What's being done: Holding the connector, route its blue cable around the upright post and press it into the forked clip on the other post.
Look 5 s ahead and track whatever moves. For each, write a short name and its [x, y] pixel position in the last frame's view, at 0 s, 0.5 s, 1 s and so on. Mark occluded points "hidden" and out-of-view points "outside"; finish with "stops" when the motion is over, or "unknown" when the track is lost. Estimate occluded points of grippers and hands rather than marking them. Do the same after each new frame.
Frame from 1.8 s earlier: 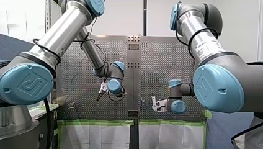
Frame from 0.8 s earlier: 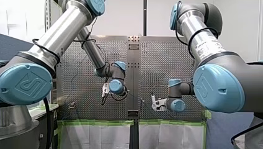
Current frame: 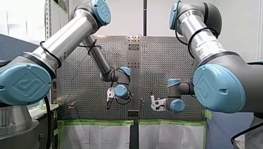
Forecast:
robot's left gripper: [127, 96] [132, 96] [134, 94] [133, 99] [133, 98] [130, 97] [131, 96] [130, 95] [129, 95] [128, 101] [129, 102]

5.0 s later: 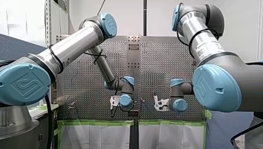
robot's left gripper: [129, 102] [129, 102] [131, 102] [131, 102] [129, 104] [129, 106] [128, 105] [124, 105] [124, 105] [127, 106] [128, 107]
robot's right gripper: [164, 102] [167, 106] [169, 105] [172, 104] [171, 106] [171, 108] [171, 106] [170, 110] [168, 113] [169, 106] [173, 97]

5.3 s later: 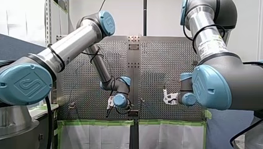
robot's left gripper: [128, 106] [126, 107] [124, 107] [124, 113] [125, 113] [126, 107] stops
robot's right gripper: [173, 97] [173, 99] [173, 101] [172, 107] [173, 109] [174, 105] [174, 102] [174, 101] [175, 100] [177, 100] [178, 100]

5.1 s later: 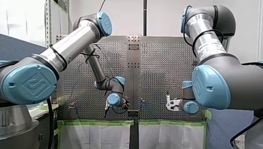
robot's left gripper: [127, 106] [126, 104] [127, 106] [126, 104] [125, 103] [125, 102] [126, 99] [126, 98] [125, 101] [131, 103] [137, 106]
robot's right gripper: [177, 101] [178, 106] [178, 105] [180, 104] [184, 103] [184, 102] [186, 101] [186, 106] [185, 106] stops

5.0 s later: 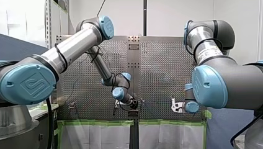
robot's left gripper: [137, 106] [139, 102] [140, 103] [140, 103] [140, 102] [138, 94] [131, 92] [126, 89] [121, 87] [117, 85] [112, 81]

